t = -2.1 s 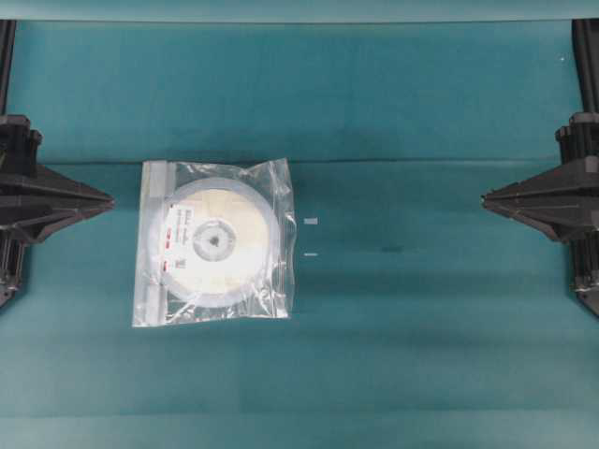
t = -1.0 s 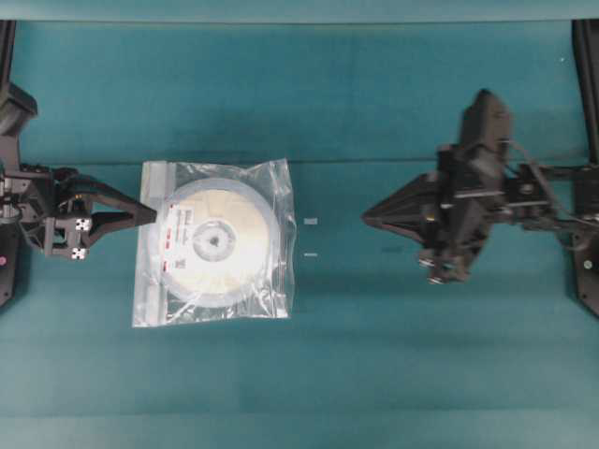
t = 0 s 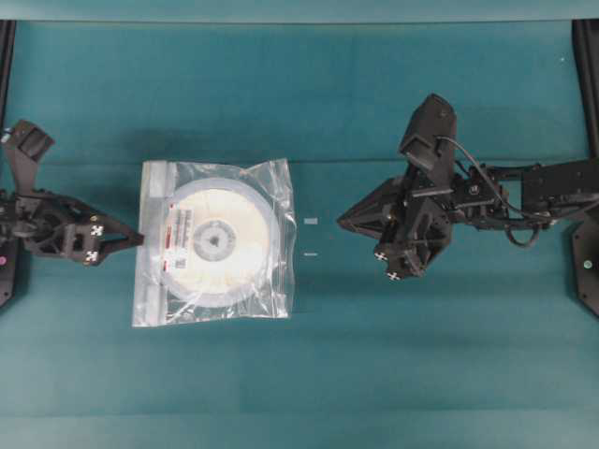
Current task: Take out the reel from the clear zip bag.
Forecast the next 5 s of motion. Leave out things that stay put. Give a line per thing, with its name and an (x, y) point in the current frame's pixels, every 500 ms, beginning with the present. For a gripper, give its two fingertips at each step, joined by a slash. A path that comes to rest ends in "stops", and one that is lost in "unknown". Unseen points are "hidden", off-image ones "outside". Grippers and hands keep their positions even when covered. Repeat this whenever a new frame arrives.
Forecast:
white component reel: (214, 241) (215, 241) (223, 242) (227, 244) (226, 244) (227, 244) (227, 244) (220, 244) (215, 245) (217, 248) (234, 250)
left gripper: (143, 238)/(143, 241) (160, 238)/(160, 241) (159, 233)/(158, 237) stops
right gripper: (338, 219)/(338, 223) (336, 221)/(336, 225) (338, 230)/(334, 236) (311, 237)/(304, 245) (279, 237)/(272, 246) (274, 234)/(268, 242) (276, 233)/(270, 240) (267, 234)/(261, 242) (264, 233)/(259, 239) (270, 234)/(266, 237) (291, 235)/(287, 239)

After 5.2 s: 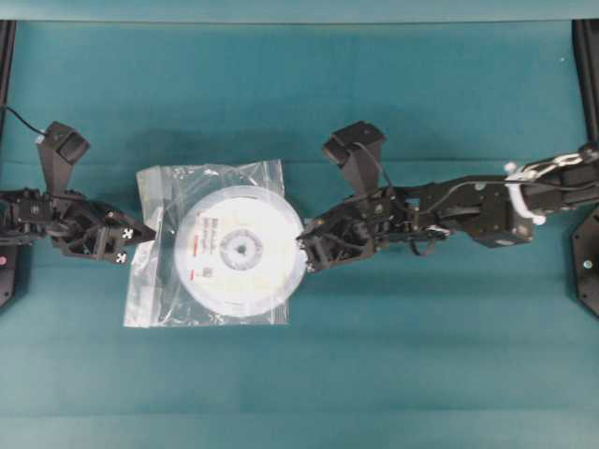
white component reel: (241, 251) (276, 251) (309, 252) (339, 251) (366, 249) (380, 248) stops
clear zip bag: (209, 245) (213, 245) (217, 245) stops
left gripper: (156, 233)/(155, 237) (162, 232)/(161, 236) (166, 231)/(166, 235) (166, 232)/(165, 236) (166, 232)/(165, 236) (165, 233)/(164, 236) (165, 233)/(165, 237) (166, 233)/(166, 236) (166, 232)/(166, 236) (166, 231)/(170, 237) (157, 222)/(173, 236)
right gripper: (299, 236)/(296, 239) (335, 237)/(331, 241) (369, 238)/(365, 242) (399, 236)/(396, 239) (427, 234)/(424, 237) (440, 234)/(437, 237) (442, 234)/(439, 238) (440, 239)/(433, 245) (436, 242)/(424, 253) (441, 232)/(419, 252) (432, 224)/(413, 249)

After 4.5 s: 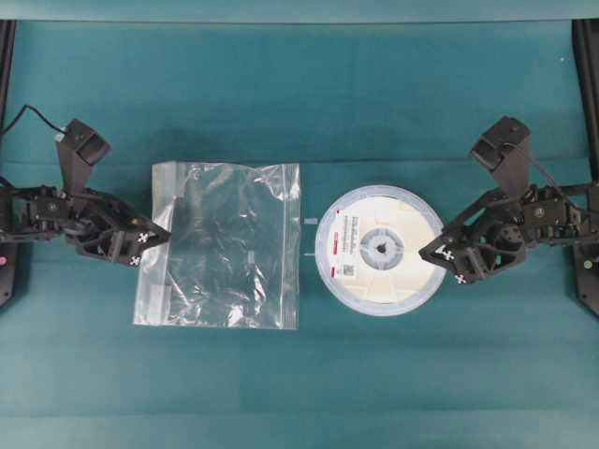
left gripper: (166, 231)/(170, 237) (156, 221)/(173, 236) (136, 209)/(155, 231) (124, 207)/(138, 238) (120, 200)/(128, 240) (116, 192)/(120, 239) (113, 183)/(111, 238) (111, 183)/(108, 239) stops
right gripper: (441, 231)/(418, 252) (432, 223)/(413, 249) (430, 219)/(413, 246) (425, 214)/(410, 243) (430, 205)/(420, 242) (438, 197)/(433, 242) (446, 188)/(446, 241) (447, 187)/(448, 243) (449, 185)/(450, 242) (453, 182)/(454, 240) (456, 181)/(456, 239)

